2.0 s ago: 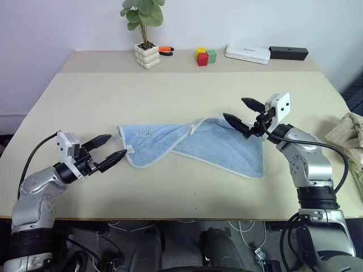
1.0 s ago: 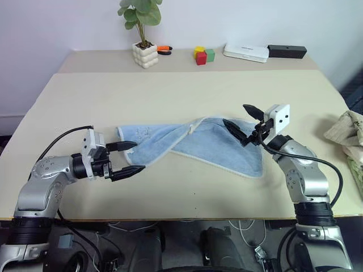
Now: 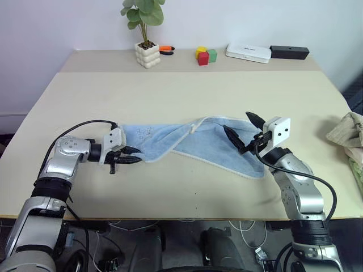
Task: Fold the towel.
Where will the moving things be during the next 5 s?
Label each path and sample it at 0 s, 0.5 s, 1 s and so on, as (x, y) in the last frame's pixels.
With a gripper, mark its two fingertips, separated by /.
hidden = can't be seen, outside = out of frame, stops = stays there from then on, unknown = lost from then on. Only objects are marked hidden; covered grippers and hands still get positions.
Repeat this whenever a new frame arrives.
light blue towel: (199, 145) (198, 146) (190, 148) (184, 150) (183, 151) (185, 151) (183, 113) (181, 62) (175, 131) (176, 149) (181, 146)
left gripper: (141, 151)/(142, 160) (129, 154)/(131, 157) (116, 164)/(118, 167) (113, 172)/(114, 174) (112, 172)/(114, 174) (113, 168)/(115, 169) (108, 93)/(109, 95) (94, 42)/(95, 45) (95, 117)/(96, 118) (94, 147)/(95, 149) (104, 133)/(105, 135)
right gripper: (246, 112)/(223, 125) (249, 111)/(227, 125) (246, 108)/(227, 121) (242, 110)/(225, 117) (240, 118)/(223, 125) (230, 124)/(227, 125) (254, 72)/(252, 73) (269, 54)/(267, 55) (250, 121)/(247, 122) (258, 139)/(256, 142) (260, 128)/(258, 130)

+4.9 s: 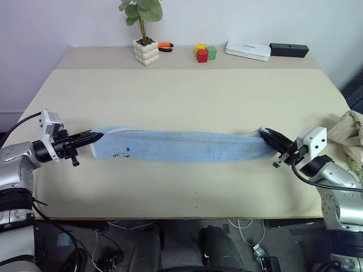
left gripper: (103, 133)/(104, 134) (107, 135)/(108, 137) (112, 138)/(113, 139) (109, 137)/(118, 143) (113, 131)/(122, 138) (139, 116)/(142, 119) (143, 126)/(144, 128) (130, 130)/(131, 131) (122, 128)/(123, 129) (159, 97)/(161, 99) (155, 122)/(156, 124)
right gripper: (261, 128)/(259, 130) (256, 129)/(255, 130) (254, 130)/(253, 132) (259, 127)/(245, 135) (255, 124)/(239, 133) (228, 123)/(224, 126) (223, 134)/(221, 135) (242, 136)/(240, 137) (254, 135)/(252, 136) (213, 121)/(210, 122) (216, 130)/(214, 131)

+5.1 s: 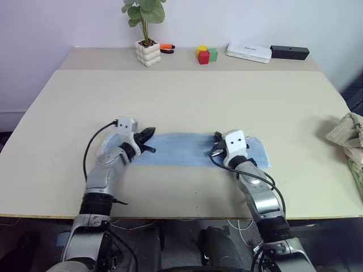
light blue towel: (182, 150) (182, 150) (182, 150) (182, 150) (182, 150) (182, 150) (183, 149) (185, 149) (187, 148) (194, 150) (188, 150)
left gripper: (154, 127)/(155, 129) (131, 126)/(132, 128) (119, 126)/(128, 128) (118, 113)/(131, 124) (128, 118)/(135, 134) (136, 126)/(138, 146) (136, 128)/(138, 148) (135, 129)/(137, 150) (133, 131)/(135, 151) (133, 129)/(135, 149) (131, 132)/(134, 152)
right gripper: (217, 131)/(215, 133) (242, 133)/(239, 134) (258, 131)/(240, 135) (264, 130)/(261, 124) (265, 149)/(263, 138) (263, 166)/(261, 150) (262, 165)/(260, 150) (264, 159)/(262, 149) (265, 152)/(264, 148) (265, 143)/(263, 139) (233, 146)/(231, 145)

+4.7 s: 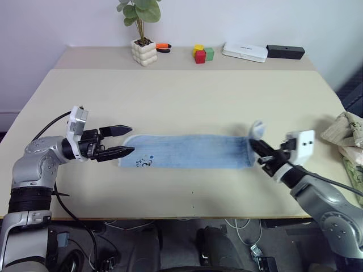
light blue towel: (193, 150) (185, 149) (179, 149) (177, 150) (176, 150) (176, 150) (176, 150) (176, 151) (175, 151) (177, 151) (180, 150)
left gripper: (133, 129)/(135, 148) (130, 134)/(133, 155) (128, 138)/(131, 159) (128, 137)/(131, 159) (128, 136)/(131, 157) (129, 136)/(132, 157) (129, 135)/(134, 156) (125, 137)/(129, 148) (120, 148)/(122, 142) (124, 164)/(124, 149) (128, 159)/(129, 149)
right gripper: (251, 141)/(249, 139) (221, 149)/(219, 149) (197, 156)/(195, 157) (195, 151)/(185, 161) (205, 127)/(192, 139) (204, 131)/(200, 135) (203, 132)/(198, 137) (211, 126)/(202, 140) (225, 119)/(215, 146) (226, 123)/(217, 153) (226, 123)/(216, 152)

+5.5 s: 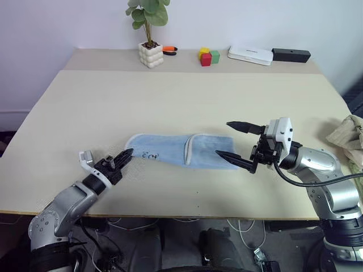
light blue towel: (183, 150) (189, 149) (200, 147) (206, 147) (208, 148) (209, 148) (208, 148) (207, 149) stops
left gripper: (132, 155)/(134, 148) (150, 149)/(151, 145) (189, 142)/(191, 141) (215, 145)/(219, 146) (223, 145)/(231, 151) (225, 140)/(235, 148) (210, 124)/(214, 127) (204, 127)/(205, 128) (197, 133)/(199, 134) (179, 129)/(183, 132) (164, 125)/(169, 133)
right gripper: (226, 123)/(216, 151) (236, 125)/(224, 151) (255, 128)/(242, 154) (264, 130)/(249, 155) (264, 128)/(248, 153) (260, 124)/(243, 148) (237, 116)/(225, 130) (214, 121)/(212, 123) (222, 132)/(220, 133) (245, 126)/(236, 129) (252, 132)/(241, 132)

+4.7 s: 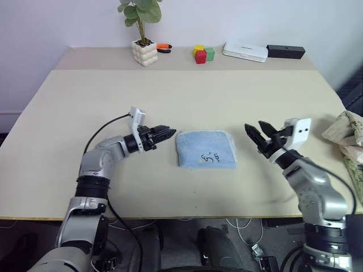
light blue towel: (206, 150) (205, 149) (205, 149) (204, 149) (199, 149) (213, 137) (270, 119) (290, 128) (285, 130) (287, 132) (291, 132)
left gripper: (170, 127)/(176, 130) (160, 124)/(163, 134) (151, 126)/(151, 144) (150, 128)/(149, 148) (150, 128)/(150, 148) (150, 127)/(151, 147) (153, 122)/(154, 142) stops
right gripper: (259, 121)/(245, 124) (247, 139)/(238, 137) (237, 154)/(231, 146) (229, 152)/(222, 144) (214, 148)/(212, 146) (228, 137)/(225, 135) (280, 123)/(279, 120) (297, 133)/(296, 130) (287, 136)/(287, 134) (288, 133)/(289, 129) (298, 131)/(300, 125)

